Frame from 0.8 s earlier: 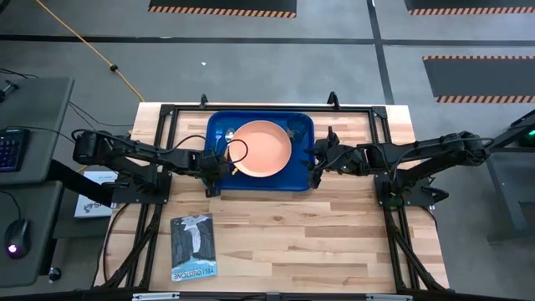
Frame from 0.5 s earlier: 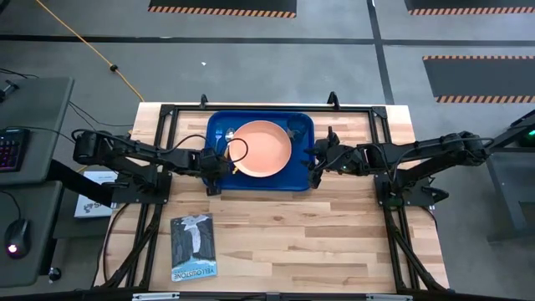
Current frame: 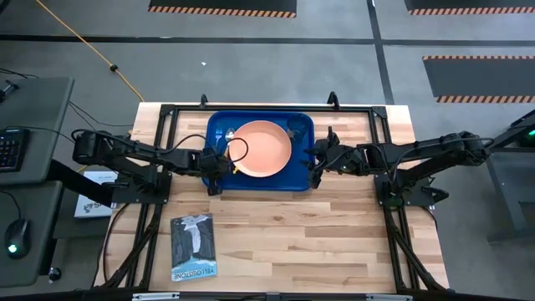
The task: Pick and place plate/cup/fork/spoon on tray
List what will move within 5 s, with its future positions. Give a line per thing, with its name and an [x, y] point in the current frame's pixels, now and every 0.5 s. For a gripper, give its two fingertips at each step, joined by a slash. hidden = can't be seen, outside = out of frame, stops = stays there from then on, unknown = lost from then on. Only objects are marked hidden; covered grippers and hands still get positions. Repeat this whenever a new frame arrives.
robot's left gripper: [223, 173]/[223, 173] [238, 159]/[238, 159] [224, 152]/[224, 152] [206, 158]/[206, 158] [210, 164]/[210, 164] stops
robot's right gripper: [298, 160]/[303, 152] [299, 159]/[303, 151] [299, 160]/[303, 152] [299, 164]/[303, 155] [315, 167]/[319, 159] [332, 164]/[332, 164] [329, 171]/[329, 171] stops

